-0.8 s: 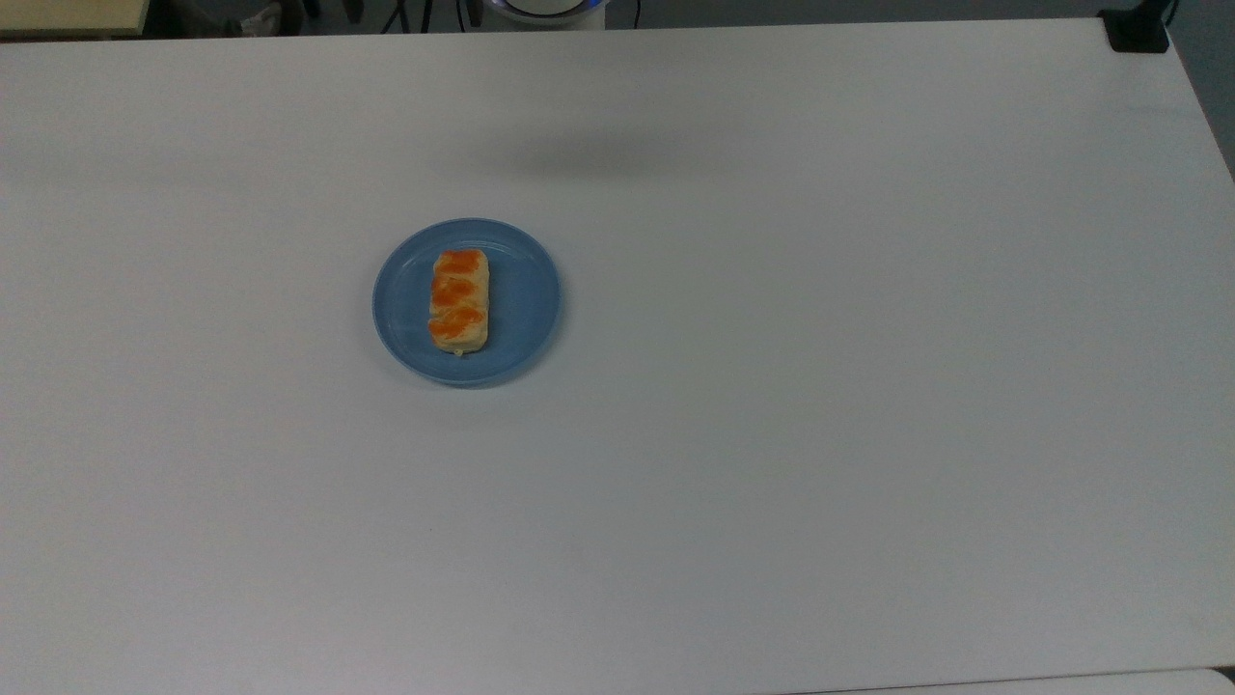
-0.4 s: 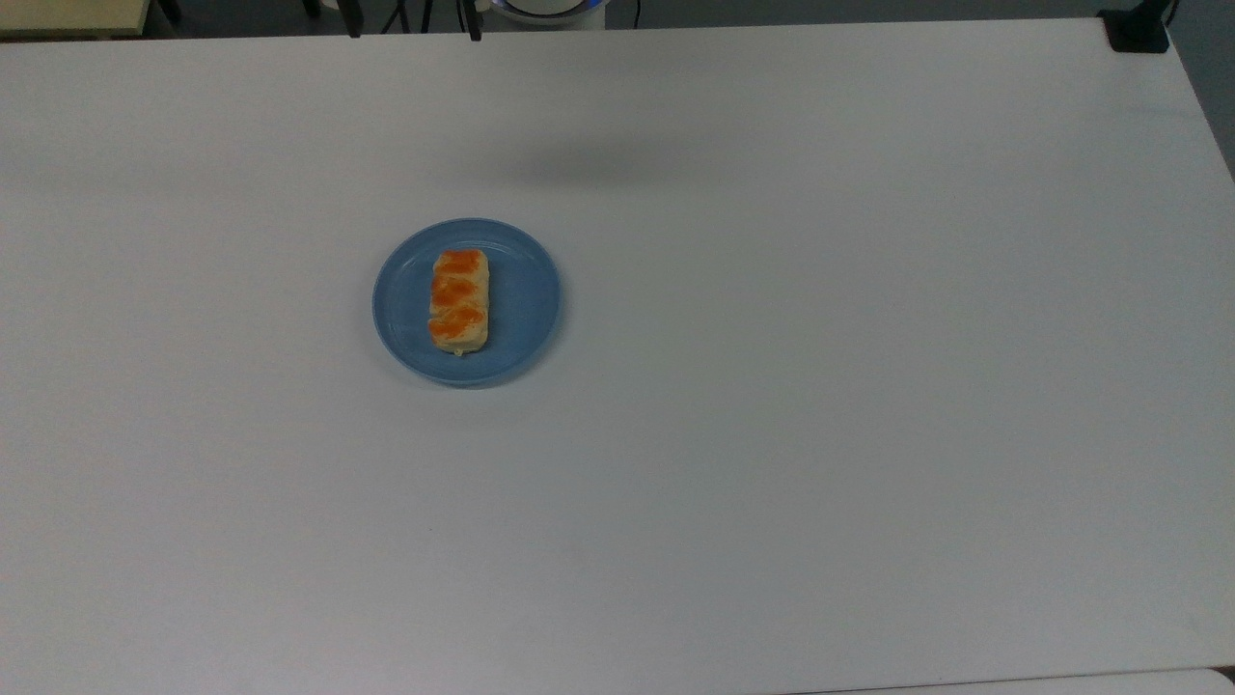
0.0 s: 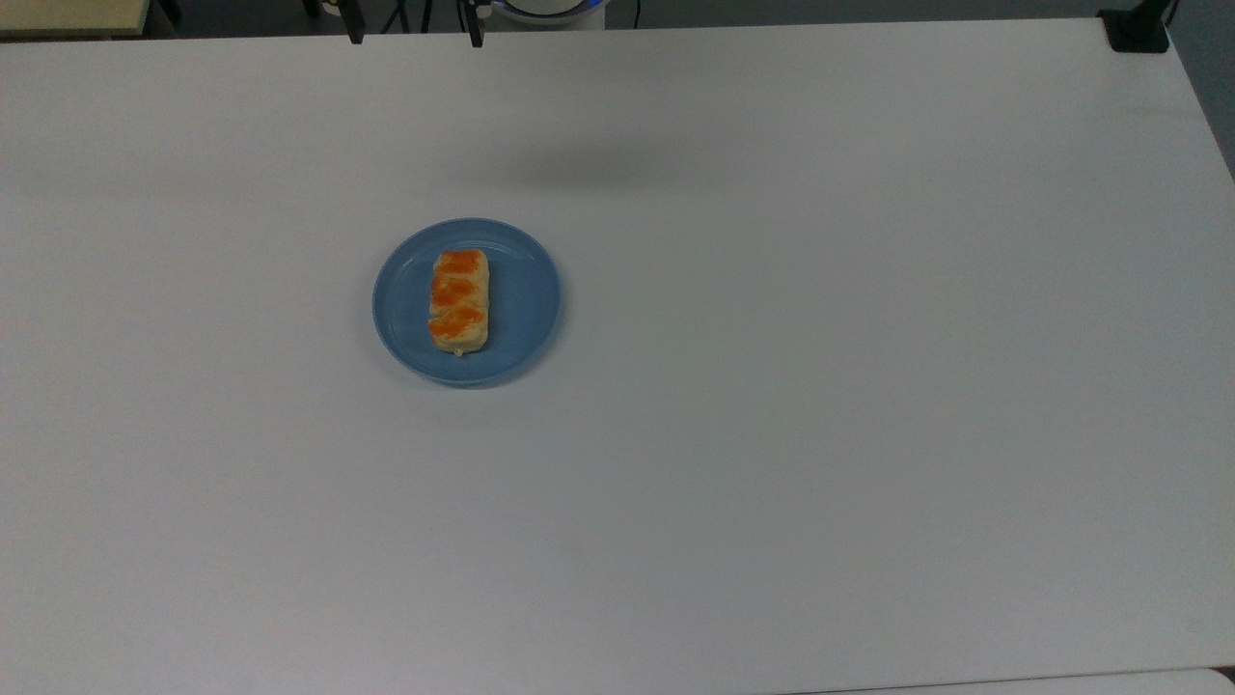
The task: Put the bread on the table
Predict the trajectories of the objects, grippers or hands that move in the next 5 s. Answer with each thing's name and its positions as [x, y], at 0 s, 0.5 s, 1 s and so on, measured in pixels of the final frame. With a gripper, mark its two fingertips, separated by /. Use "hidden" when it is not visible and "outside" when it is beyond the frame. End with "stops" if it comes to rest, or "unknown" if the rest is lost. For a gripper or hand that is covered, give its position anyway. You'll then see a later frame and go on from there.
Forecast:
toasted bread loaf: [459, 301] [459, 301] [459, 301] [459, 301] [459, 301] [459, 301] [459, 301] [459, 302] [498, 277] [674, 210] [745, 251]
gripper: [364, 46]/[474, 48] [363, 46]/[472, 48] [363, 46]/[472, 48] [363, 52]/[472, 55] [359, 129]/[465, 122] [389, 207]/[485, 208] [407, 284]/[493, 288] [422, 313]/[502, 315] [480, 303]/[513, 302] [667, 215]/[702, 214] [750, 253]/[784, 254]

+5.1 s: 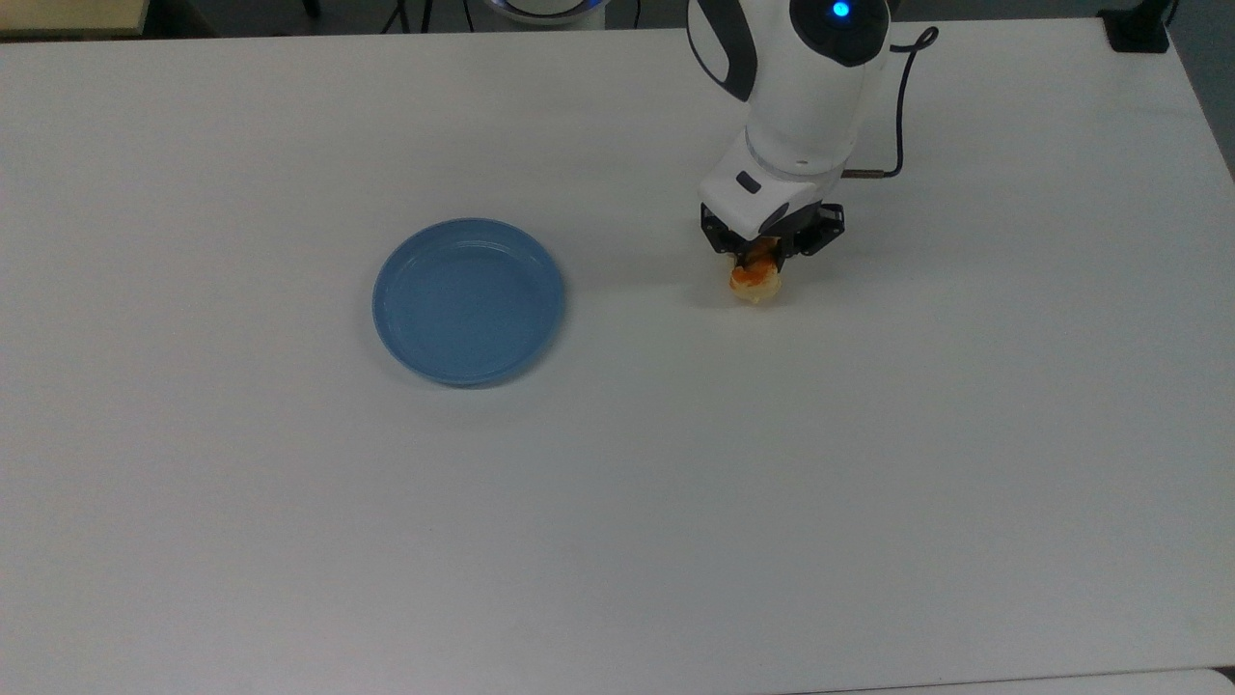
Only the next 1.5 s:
gripper: [750, 259]/[784, 260] [728, 274]/[798, 278] [675, 239]/[763, 253] [496, 82]/[598, 98]

